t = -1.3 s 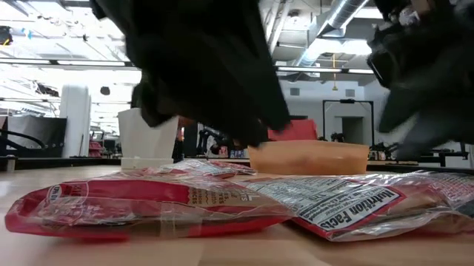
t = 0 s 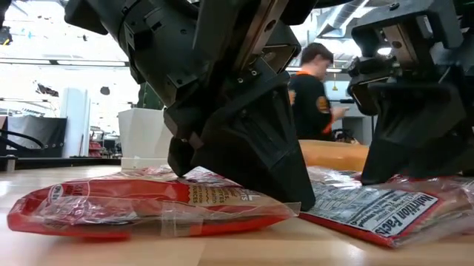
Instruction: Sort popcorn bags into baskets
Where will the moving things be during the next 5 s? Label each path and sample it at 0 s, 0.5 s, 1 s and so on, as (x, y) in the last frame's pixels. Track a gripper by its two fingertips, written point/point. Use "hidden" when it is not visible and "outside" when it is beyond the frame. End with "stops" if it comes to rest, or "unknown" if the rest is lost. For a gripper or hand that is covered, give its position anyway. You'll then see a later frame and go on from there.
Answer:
red popcorn bag: (385, 207) (362, 163) (339, 119) (321, 93) (324, 126) (322, 141) (326, 150) stops
red popcorn bag: (191, 170) (191, 170) (191, 170) (191, 170) (191, 170) (191, 170) (191, 170) (191, 170) (191, 170) (194, 171) (200, 173)
red popcorn bag: (150, 204) (140, 204) (130, 203) (122, 203) stops
robot's left gripper: (275, 229)/(277, 229) (256, 145)/(258, 144) outside outside outside (203, 6)/outside (195, 18)/(199, 6) (161, 114)/(172, 107) (151, 160)/(169, 144) (156, 181)/(175, 165) (164, 191)/(184, 173)
robot's right gripper: (355, 188)/(369, 204) (354, 177)/(356, 179) (319, 69)/(320, 71) (327, 89)/(328, 90) (327, 121)/(328, 122) (329, 136)/(331, 137) (336, 139)/(340, 141) (320, 94)/(326, 98) (294, 95)/(304, 108) (263, 137)/(274, 150) (217, 151)/(228, 167)

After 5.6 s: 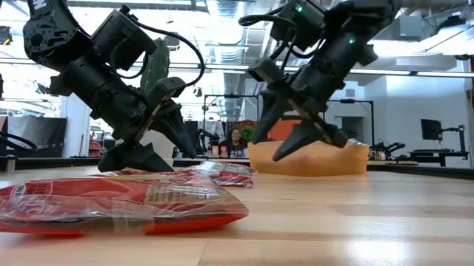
red popcorn bag: (207, 174) (203, 172) (205, 162) (214, 138) (280, 115) (305, 130) hidden hidden hidden hidden hidden
red popcorn bag: (113, 204) (113, 204) (110, 204) (103, 205) stops
robot's left gripper: (168, 189)/(187, 169) (174, 187)/(193, 167) (179, 186)/(197, 166) (184, 144)/(199, 116) (192, 72)/(199, 40) (186, 89)/(195, 59) (183, 95)/(195, 67) (182, 108)/(196, 87) (217, 123)/(218, 122) (218, 164)/(218, 164) (199, 188)/(199, 188)
robot's right gripper: (254, 141)/(274, 158) (220, 159)/(240, 180) (214, 162)/(228, 177) (218, 145)/(220, 147) (281, 95)/(282, 97) (309, 122)/(310, 123) (301, 131)/(304, 137) (297, 97)/(303, 106) (307, 76)/(311, 83) (312, 65)/(315, 70) (318, 55)/(322, 62)

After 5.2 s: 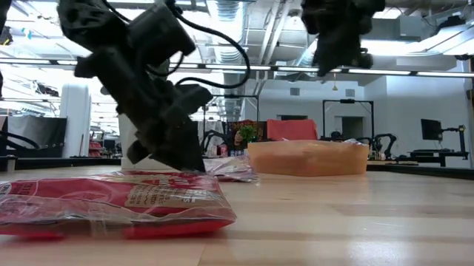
red popcorn bag: (221, 169) (220, 168) (220, 167) (229, 153) (274, 106) (301, 128) (305, 138) (310, 147) stops
robot's left gripper: (181, 198)/(181, 198) (174, 203)/(174, 203) (175, 203)/(175, 203) (182, 154)/(185, 151) (183, 82)/(188, 76) (175, 92)/(181, 86) (173, 94)/(181, 86) (120, 121)/(126, 112) (75, 117)/(86, 86) (67, 152)/(90, 96) (63, 204)/(95, 141)
robot's right gripper: (313, 66)/(319, 77) (245, 142)/(265, 160) (219, 166)/(235, 182) (227, 137)/(227, 138) (293, 100)/(293, 101) (308, 126)/(309, 128) (301, 125)/(304, 132) (310, 93)/(313, 104) (319, 80)/(329, 102) (270, 116)/(290, 146) (219, 160)/(244, 190)

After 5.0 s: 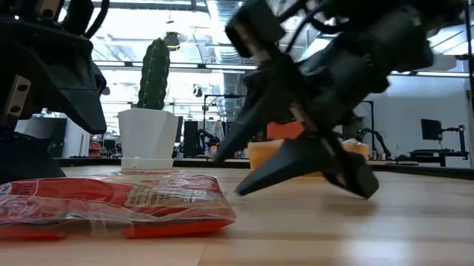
red popcorn bag: (102, 205) (102, 205) (99, 204) (92, 200) (100, 187) (177, 178) (258, 170) (265, 171) (271, 173) (273, 174) (267, 174)
robot's left gripper: (63, 204)/(95, 141) (78, 207)/(108, 152) (95, 208)/(126, 156) (117, 202)/(147, 154) (123, 196)/(152, 148) (155, 150)/(181, 95) (213, 106)/(231, 59) (221, 117)/(234, 93) (241, 128)/(241, 128) (247, 171)/(247, 171) (226, 197)/(226, 197)
robot's right gripper: (219, 160)/(244, 190) (208, 171)/(233, 198) (208, 173)/(230, 196) (190, 174)/(212, 194) (196, 183)/(198, 184) (230, 117)/(231, 117) (280, 82)/(280, 83) (349, 135)/(359, 137) (326, 146)/(337, 151) (320, 143)/(333, 151) (300, 137)/(324, 151)

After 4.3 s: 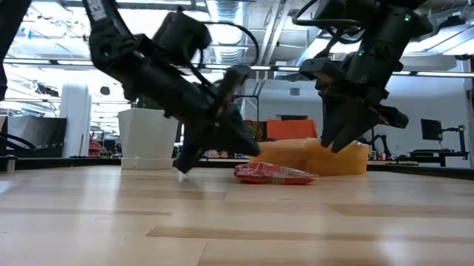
red popcorn bag: (275, 174) (269, 174) (264, 174) (257, 174) (256, 162) (275, 115) (315, 115) (325, 134) (329, 142) stops
robot's left gripper: (260, 153)/(260, 153) (232, 187)/(232, 187) (225, 200)/(225, 200) (224, 202)/(224, 202) (227, 149)/(227, 149) (211, 61)/(211, 61) (201, 79)/(201, 79) (202, 80)/(202, 80) (199, 84)/(205, 74) (203, 39)/(207, 23) outside
robot's right gripper: (323, 145)/(334, 151) (307, 138)/(329, 151) (286, 161)/(310, 176) (261, 174)/(276, 186) (267, 168)/(268, 169) (282, 103)/(282, 103) (326, 106)/(326, 106) (331, 128)/(331, 128) (331, 129)/(335, 134) (333, 69)/(337, 79) outside/(351, 2)

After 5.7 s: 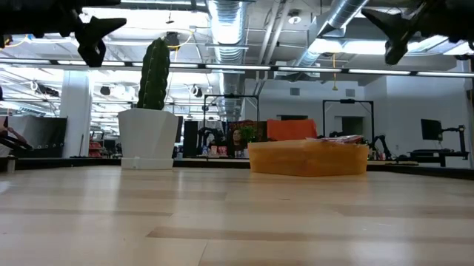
robot's left gripper: (126, 17)/(119, 0) (125, 32)/(120, 17) (129, 68)/(124, 53) (129, 77)/(125, 64) (130, 75)/(127, 63) (130, 84)/(127, 72) stops
robot's right gripper: outside/(360, 13) outside (384, 13)/(374, 33) (374, 67)/(370, 79) (389, 33)/(374, 48) (375, 58)/(365, 70) (370, 69)/(363, 81) stops

